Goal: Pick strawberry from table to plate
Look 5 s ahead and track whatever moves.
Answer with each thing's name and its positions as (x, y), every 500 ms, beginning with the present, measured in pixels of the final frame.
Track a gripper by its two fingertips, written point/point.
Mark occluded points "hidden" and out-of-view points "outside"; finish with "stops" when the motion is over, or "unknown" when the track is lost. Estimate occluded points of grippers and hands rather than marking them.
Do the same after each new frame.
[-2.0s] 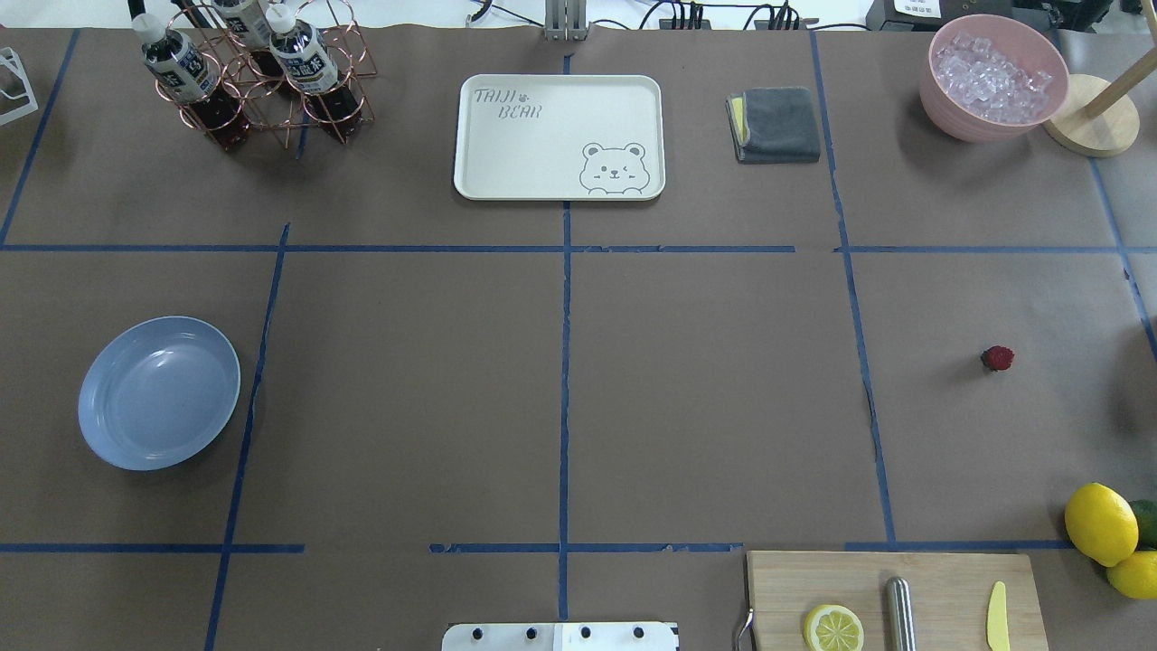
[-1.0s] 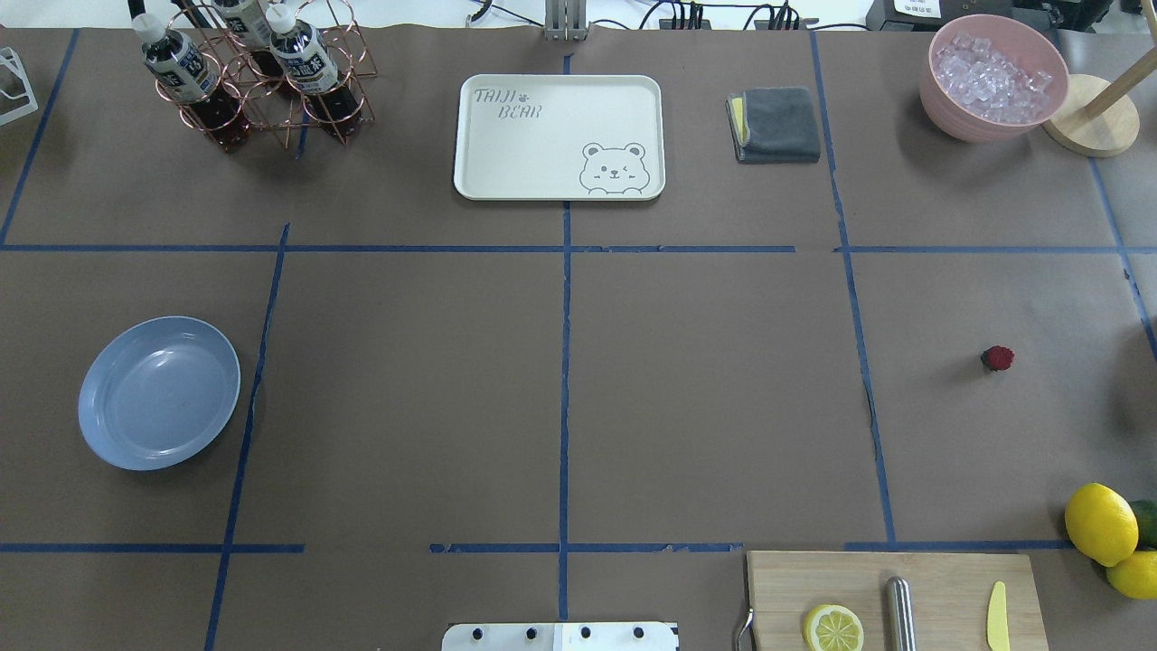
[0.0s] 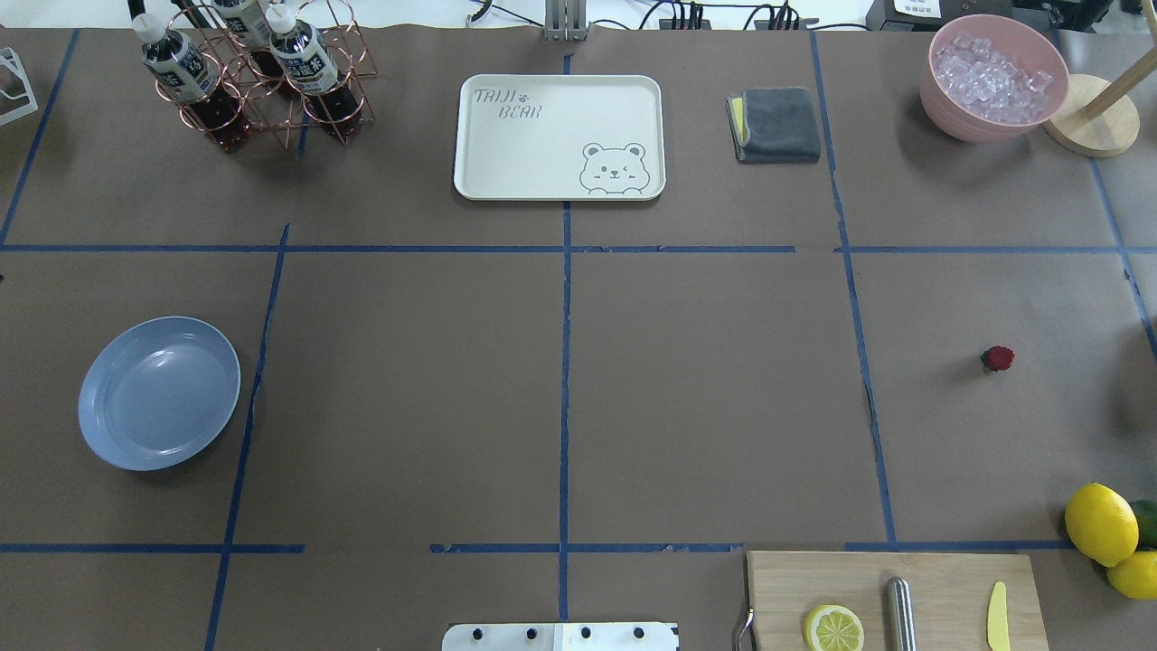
blue plate: (159, 392) (159, 392) (159, 392) (159, 392) (159, 393) (178, 397) (258, 353) (419, 349) (477, 358) (524, 369) (568, 378)
robot's left gripper: outside (58, 322)/(97, 351) (84, 340)/(118, 372) (92, 347)/(124, 377) (100, 355)/(124, 378) (122, 360)/(124, 362) (186, 330)/(189, 331) (341, 354)/(344, 354) (453, 386)/(456, 385) (488, 395)/(491, 394) (496, 405)/(499, 404)

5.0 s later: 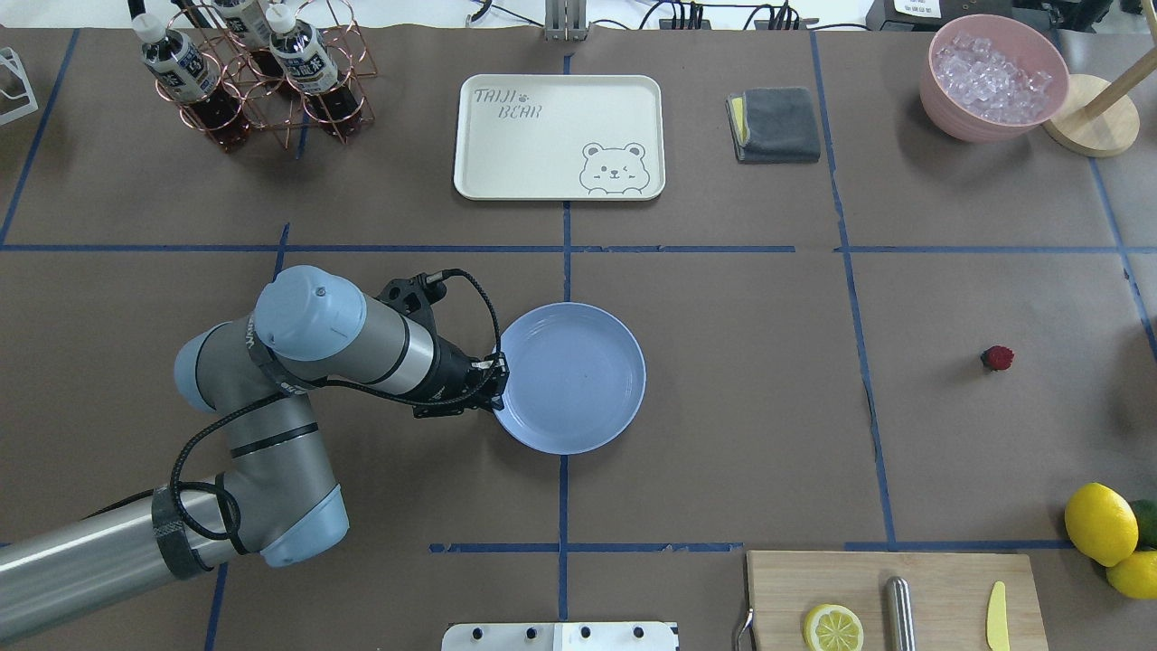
red strawberry: (996, 358) (996, 358) (996, 358) (996, 358) (996, 358) (996, 358) (996, 358) (995, 357) (950, 346) (827, 327) (680, 330)
robot's left gripper: (496, 405)/(498, 403) (497, 410)/(501, 408) (468, 398)/(497, 385) (457, 380)/(485, 366) (458, 378)/(487, 363) (458, 378)/(488, 362) (458, 377)/(488, 362) (458, 378)/(489, 362) (438, 365)/(469, 349) (352, 323)/(382, 309) (223, 283)/(256, 278)
robot's right gripper: outside outside outside (1064, 306)/(1124, 302) (995, 330)/(1053, 331) (974, 354)/(1031, 354) (969, 358)/(1012, 357) (977, 356)/(999, 355) (956, 341)/(976, 341) (825, 311)/(846, 316) (662, 322)/(684, 330)

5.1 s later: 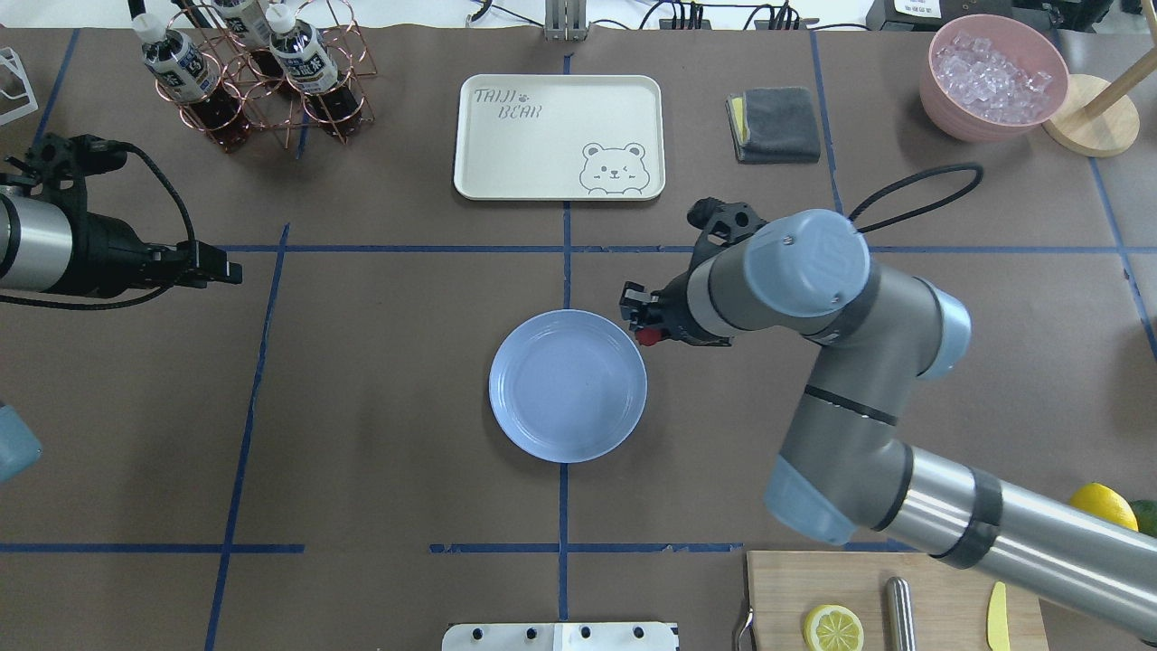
red strawberry: (647, 333) hidden hidden hidden hidden hidden (568, 382) stops
robot's left gripper: (209, 279)/(242, 275) (197, 273)/(231, 270) (198, 273)/(231, 269) (198, 274)/(232, 270) (199, 274)/(233, 270) (199, 274)/(233, 270) (198, 274)/(232, 271) (164, 280)/(197, 283) (30, 252)/(63, 264) outside outside
robot's right gripper: (633, 326)/(655, 334) (551, 346)/(573, 354) (546, 361)/(568, 368) (556, 368)/(578, 376) (557, 376)/(579, 384) (550, 375)/(593, 390) (556, 345)/(622, 371) (728, 325)/(799, 343) (955, 278)/(1027, 276) outside outside

